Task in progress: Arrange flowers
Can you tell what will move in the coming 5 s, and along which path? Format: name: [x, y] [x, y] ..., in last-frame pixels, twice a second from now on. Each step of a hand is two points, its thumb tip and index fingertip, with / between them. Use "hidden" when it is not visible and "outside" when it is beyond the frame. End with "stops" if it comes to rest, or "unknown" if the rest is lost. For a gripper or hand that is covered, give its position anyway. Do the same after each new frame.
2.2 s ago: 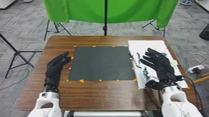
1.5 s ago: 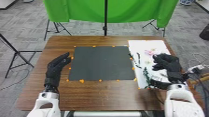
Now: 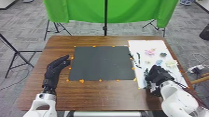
green leafy sprig: [147, 77] [148, 77] [148, 77] [148, 77] [147, 76] [140, 71] [127, 64] [109, 64] [94, 65] [91, 69] [89, 70]
left robot hand: [70, 61]/[69, 56] [70, 61]/[69, 55] [70, 61]/[69, 55] [71, 62]/[69, 56] [71, 63]/[70, 57] [70, 63]/[69, 57] [67, 64]/[65, 58] [62, 65]/[61, 59] [60, 66]/[58, 61] [62, 66]/[61, 60] [63, 66]/[62, 60]
right robot hand: [146, 79]/[149, 72] [145, 66]/[150, 63] [145, 71]/[151, 67] [145, 76]/[149, 71] [146, 77]/[148, 72] [140, 72]/[142, 68] [126, 65]/[127, 61] [107, 64]/[109, 60] [91, 63]/[94, 60] [87, 62]/[94, 62] [88, 68]/[95, 66]

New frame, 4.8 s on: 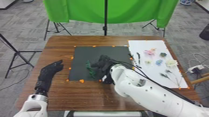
thin branching sprig with tufts: [171, 77] [171, 77] [171, 77] [171, 77] [171, 77] [171, 77] [171, 73] [137, 61] [102, 67] [101, 69] [100, 70]
left robot hand: [63, 66]/[62, 60] [64, 66]/[63, 60] [64, 66]/[63, 61] [64, 67]/[63, 61] [63, 67]/[62, 62] [65, 67]/[64, 61] [65, 67]/[64, 62] [64, 68]/[63, 62] [68, 69]/[68, 64] [69, 70]/[69, 64] [70, 70]/[70, 65]
right robot hand: [91, 66]/[97, 64] [85, 71]/[92, 68] [91, 64]/[99, 64] [131, 65]/[139, 64] [169, 69]/[177, 66] [174, 77]/[178, 73] [173, 75]/[176, 72] [138, 62]/[141, 59] [104, 67]/[105, 63] [103, 69]/[106, 65] [103, 71]/[107, 68]

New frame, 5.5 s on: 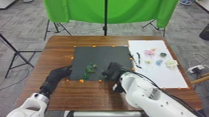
dark forked sprig: [136, 60] [136, 60] [136, 60] [136, 60] [136, 60] [134, 59] [127, 65] [120, 72] [116, 73] stops
right robot hand: [102, 74]/[108, 71] [105, 71]/[113, 69] [129, 55]/[138, 52] [131, 59]/[138, 56] [133, 59]/[136, 57] [132, 60]/[134, 57] [124, 65]/[127, 62] [117, 70]/[122, 69] [118, 69]/[125, 72] [120, 70]/[127, 75] [117, 71]/[124, 74]

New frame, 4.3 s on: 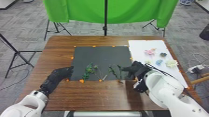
small pale yellow flower: [148, 62] [148, 62] [148, 62] [148, 62] hidden hidden [77, 64] [79, 69] stops
left robot hand: [73, 71]/[73, 67] [73, 71]/[74, 67] [74, 71]/[74, 67] [71, 69]/[71, 64] [62, 66]/[61, 61] [52, 66]/[49, 61] [47, 66]/[44, 60] [51, 64]/[48, 58] [53, 63]/[51, 58] [53, 64]/[51, 59] [53, 65]/[51, 60]
right robot hand: [121, 70]/[128, 75] [119, 70]/[125, 75] [127, 67]/[133, 66] [144, 62]/[148, 56] [134, 64]/[136, 60] [103, 61]/[103, 57] [77, 64]/[76, 60] [79, 69]/[77, 64] [81, 62]/[78, 58] [108, 62]/[107, 57] [141, 64]/[144, 59]

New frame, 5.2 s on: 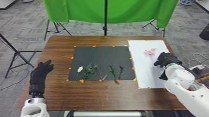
light blue flower: hidden [159, 62] [139, 47] [93, 49] [91, 53] [89, 57] [90, 58] [93, 58] [94, 59] stops
right robot hand: [154, 64]/[158, 59] [158, 64]/[159, 61] [137, 48]/[139, 45] [92, 49]/[91, 45] [91, 54]/[90, 50] [90, 59]/[88, 54] [91, 60]/[90, 54] [93, 59]/[91, 54] [93, 60]/[92, 54] [91, 60]/[91, 54] [109, 60]/[110, 54]

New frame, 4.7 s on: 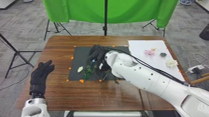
large cream flower: [171, 63] [171, 63] [171, 63] [158, 59] [137, 52] [115, 44] [99, 55] [94, 64] [93, 68] [94, 71] [94, 71]
right robot hand: [90, 60]/[90, 54] [121, 59]/[123, 54] [152, 59]/[157, 54] [153, 56]/[157, 51] [133, 52]/[134, 46] [113, 47]/[111, 42] [97, 58]/[94, 52] [93, 67]/[89, 61] [92, 70]/[87, 64] [91, 71]/[85, 64] [110, 47]/[110, 39]

